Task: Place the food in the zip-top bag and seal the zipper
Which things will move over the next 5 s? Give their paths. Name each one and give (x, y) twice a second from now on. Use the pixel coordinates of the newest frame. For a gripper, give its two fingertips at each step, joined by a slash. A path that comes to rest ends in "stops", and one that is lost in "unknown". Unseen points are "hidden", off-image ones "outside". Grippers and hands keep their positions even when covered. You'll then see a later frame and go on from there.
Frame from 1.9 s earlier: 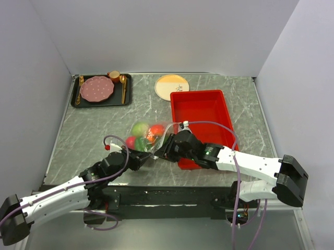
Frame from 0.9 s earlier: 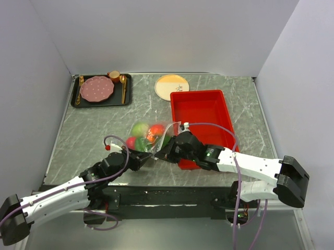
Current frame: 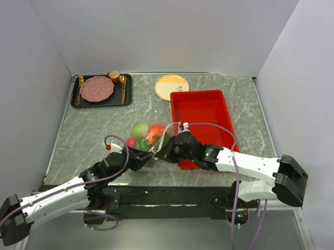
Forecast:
robot's left gripper: (151, 155)/(152, 153) (153, 155)/(153, 153) (153, 153)/(153, 153) (151, 153)/(151, 153) (150, 154)/(150, 154) (150, 156)/(150, 156) (152, 157)/(153, 151) (153, 155)/(153, 155) (145, 155)/(145, 155) (144, 155)/(144, 155) (141, 155)/(141, 155)
robot's right gripper: (156, 155)/(157, 155) (156, 155)/(157, 155) (156, 154)/(157, 154) (157, 153)/(158, 154) (162, 148)/(163, 149) (165, 148)/(166, 148) (167, 147)/(168, 148) (167, 148)/(168, 148) (167, 145)/(168, 146) (170, 143)/(171, 143) (170, 142)/(171, 142)

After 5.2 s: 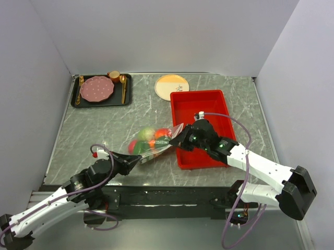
clear zip-top bag of toy food: (152, 142) (150, 141) (148, 140) (148, 139) (147, 139) (148, 141) (149, 143) (150, 145) (151, 145) (149, 144) (142, 139)
robot's left gripper: (140, 155)/(140, 155) (136, 154)/(136, 154) (132, 154)/(132, 154) (131, 155)/(131, 155) (129, 155)/(129, 155) (129, 156)/(130, 150) (122, 149)/(126, 139) (123, 149)/(131, 138) (124, 148)/(134, 137) stops
robot's right gripper: (171, 142)/(172, 142) (171, 138)/(172, 138) (175, 132)/(176, 133) (179, 130)/(180, 131) (180, 129)/(181, 130) (181, 129)/(182, 130) (175, 124)/(177, 125) (151, 124)/(154, 125) (165, 132)/(174, 132) (160, 139)/(169, 139) (150, 135)/(158, 134)

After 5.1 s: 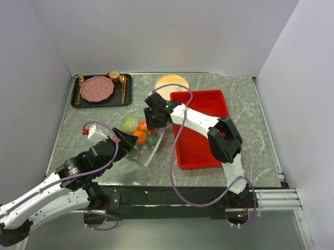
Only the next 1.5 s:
robot's left gripper: (125, 147)/(137, 137) (132, 146)/(147, 138) (135, 130)/(152, 126) (113, 104)/(131, 97)
robot's right gripper: (149, 129)/(157, 127) (175, 123)/(187, 123) (203, 118)/(220, 123) (232, 119)/(248, 130)

